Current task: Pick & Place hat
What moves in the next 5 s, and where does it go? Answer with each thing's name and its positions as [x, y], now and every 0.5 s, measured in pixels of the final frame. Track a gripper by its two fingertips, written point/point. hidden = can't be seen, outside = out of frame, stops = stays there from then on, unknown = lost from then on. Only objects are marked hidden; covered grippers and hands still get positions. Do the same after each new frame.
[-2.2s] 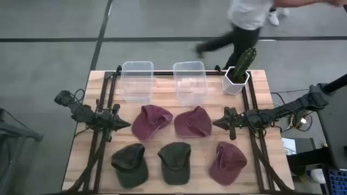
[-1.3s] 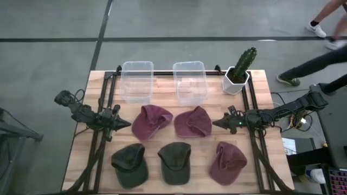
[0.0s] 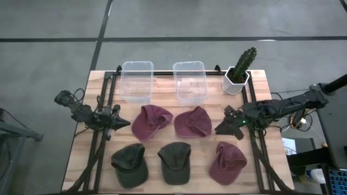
maroon baseball cap: [228, 164] [228, 164] [228, 164] [228, 164] [228, 164] [228, 167] [228, 167] [226, 162] [203, 145] [189, 140] [176, 134]
robot's left gripper: [130, 124]/[130, 124] [127, 120]/[127, 120] [126, 115]/[126, 115] [127, 115]/[127, 115] [127, 114]/[127, 114] [127, 114]/[127, 114] [127, 114]/[127, 114] [128, 112]/[128, 112] [132, 115]/[131, 114] [136, 116]/[135, 116] [141, 122]/[140, 122]
robot's right gripper: [215, 135]/[214, 131] [208, 151]/[206, 146] [212, 158]/[209, 153] [217, 163]/[213, 158] [217, 164]/[214, 160] [217, 162]/[217, 161] [220, 160]/[220, 160] [215, 152]/[215, 152] [198, 132]/[198, 132] [184, 116]/[184, 116] [170, 117]/[170, 117]

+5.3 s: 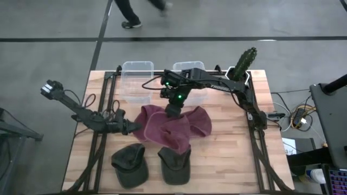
maroon baseball cap: [168, 131] [166, 130] [165, 130] [161, 120] [152, 97] [132, 69] [118, 49] [112, 42] [117, 44] [122, 45] [126, 47]
robot's left gripper: [143, 126]/[142, 125] [146, 126]/[146, 125] [149, 127]/[149, 127] [146, 119]/[146, 119] [136, 101]/[136, 101] [121, 83]/[121, 83] [107, 66]/[107, 66] [103, 61]/[104, 61] [109, 64]/[109, 64] [110, 65]/[110, 65] [107, 63]/[108, 63]
robot's right gripper: [168, 118]/[168, 118] [166, 118]/[166, 118] [165, 120]/[165, 120] [172, 115]/[173, 111] [176, 90]/[178, 86] [161, 83]/[163, 78] [133, 81]/[136, 76] [126, 70]/[128, 68] [127, 65]/[130, 63] [127, 66]/[128, 65] [128, 68]/[128, 68]

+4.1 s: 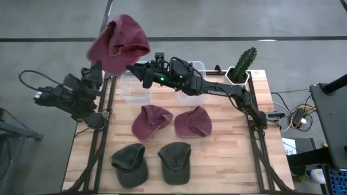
maroon baseball cap: [118, 44] [123, 46] [127, 47] [138, 51] [158, 58] [178, 65] [186, 68] [190, 77] [189, 82] [189, 84] [189, 85]
robot's left gripper: [109, 64]/[109, 64] [109, 64]/[109, 64] [106, 62]/[106, 62] [103, 61]/[103, 62] [119, 76]/[119, 78] [124, 82]/[124, 84] [124, 82]/[124, 84] [124, 82]/[124, 84] [124, 82]/[124, 84] [124, 82]/[124, 84] [130, 89]/[130, 91]
robot's right gripper: [127, 66]/[129, 64] [127, 67]/[128, 67] [128, 67]/[128, 67] [144, 72]/[144, 72] [180, 76]/[181, 76] [192, 75]/[192, 75] [197, 75]/[197, 75] [200, 84]/[201, 84] [196, 85]/[200, 84] [192, 78]/[198, 77] [183, 97]/[188, 93]

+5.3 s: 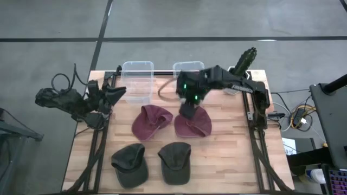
maroon baseball cap: [194, 123] [194, 123] [194, 123] [194, 123] [193, 121] [187, 118] [181, 116] [176, 117] [175, 118] [173, 120] [171, 122]
robot's left gripper: [132, 92]/[133, 94] [134, 94]/[133, 95] [135, 98]/[134, 99] [136, 101]/[135, 102] [136, 101]/[135, 103] [136, 103]/[136, 104] [141, 114]/[141, 114] [150, 123]/[151, 121] [152, 118]/[152, 117] [155, 120]/[155, 120] [156, 121]/[156, 121]
robot's right gripper: [182, 114]/[185, 107] [189, 134]/[189, 125] [188, 144]/[187, 136] [190, 138]/[190, 130] [192, 135]/[193, 132] [196, 133]/[196, 133] [191, 133]/[191, 133] [189, 129]/[189, 129] [189, 131]/[189, 131] [187, 131]/[187, 131] [184, 131]/[184, 131]

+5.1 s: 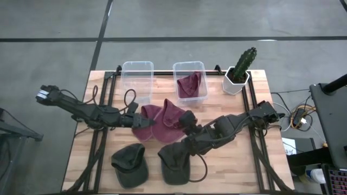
maroon baseball cap: [171, 122] [171, 122] [170, 108] [162, 89] [153, 70] [147, 63] [145, 61] [146, 61] [146, 62] [147, 61] [146, 58]
robot's left gripper: [156, 122]/[157, 122] [157, 122]/[157, 122] [152, 109]/[152, 109] [141, 88]/[141, 88] [135, 79]/[135, 79] [127, 73]/[127, 73] [125, 72]/[125, 72] [124, 71]/[124, 71] [124, 72]/[125, 72] [126, 74]/[126, 74] [119, 71]/[120, 74]
robot's right gripper: [184, 132]/[184, 131] [184, 132]/[183, 131] [187, 125]/[187, 118] [181, 114]/[186, 108] [165, 95]/[170, 92] [162, 91]/[167, 89] [156, 89]/[161, 87] [153, 93]/[157, 92] [154, 88]/[159, 87] [156, 84]/[156, 84] [157, 80]/[157, 80]

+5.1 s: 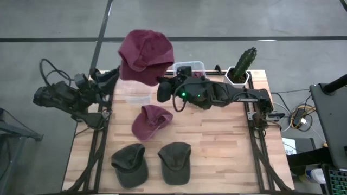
maroon baseball cap: [146, 57] [165, 53] [184, 59] [188, 66] [188, 75] [188, 81] stops
robot's left gripper: [116, 69]/[118, 73] [112, 69]/[111, 73] [113, 72]/[113, 76] [114, 72]/[114, 77] [114, 72]/[114, 77] [114, 72]/[114, 77] [115, 73]/[115, 78] [128, 90]/[128, 94] [130, 104]/[132, 106] [130, 106]/[131, 108] [130, 107]/[131, 109]
robot's right gripper: [158, 78]/[158, 78] [179, 71]/[179, 71] [199, 70]/[199, 70] [201, 72]/[201, 72] [198, 79]/[198, 79] [198, 83]/[201, 83] [194, 79]/[202, 78] [177, 101]/[185, 99] [162, 130]/[169, 126] [148, 139]/[156, 138] [150, 134]/[157, 135]

